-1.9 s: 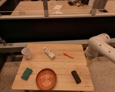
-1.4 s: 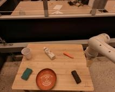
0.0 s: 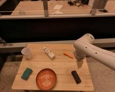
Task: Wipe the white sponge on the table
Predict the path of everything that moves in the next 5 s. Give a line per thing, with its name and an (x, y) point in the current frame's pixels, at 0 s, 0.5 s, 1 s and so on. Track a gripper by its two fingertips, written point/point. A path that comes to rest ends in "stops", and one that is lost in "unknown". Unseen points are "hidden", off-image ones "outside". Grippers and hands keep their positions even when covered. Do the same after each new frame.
robot's right gripper: (80, 67)/(74, 54) (76, 67)/(70, 54) (73, 67)/(66, 55) (69, 67)/(62, 55) (64, 67)/(56, 56) (60, 67)/(51, 56) (56, 66)/(46, 57) (52, 65)/(42, 57) (49, 65)/(38, 58) (45, 65)/(33, 59) (41, 66)/(29, 61)

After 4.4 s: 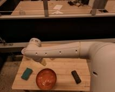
robot's right gripper: (45, 65)/(34, 59) (42, 65)/(30, 60) (40, 66)/(27, 62) (37, 67)/(25, 63) (37, 67)/(24, 65) (37, 68)/(25, 66) (37, 68)/(25, 67) (37, 69)/(25, 68) (37, 70)/(25, 69) stops

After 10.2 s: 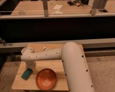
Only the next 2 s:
green sponge: (27, 74) (28, 75) (30, 75) (32, 74) (33, 73)
robot's right gripper: (38, 72)/(27, 69) (35, 71)/(29, 70) (36, 70)/(32, 69) (36, 69)/(34, 69) (37, 68)/(35, 68)

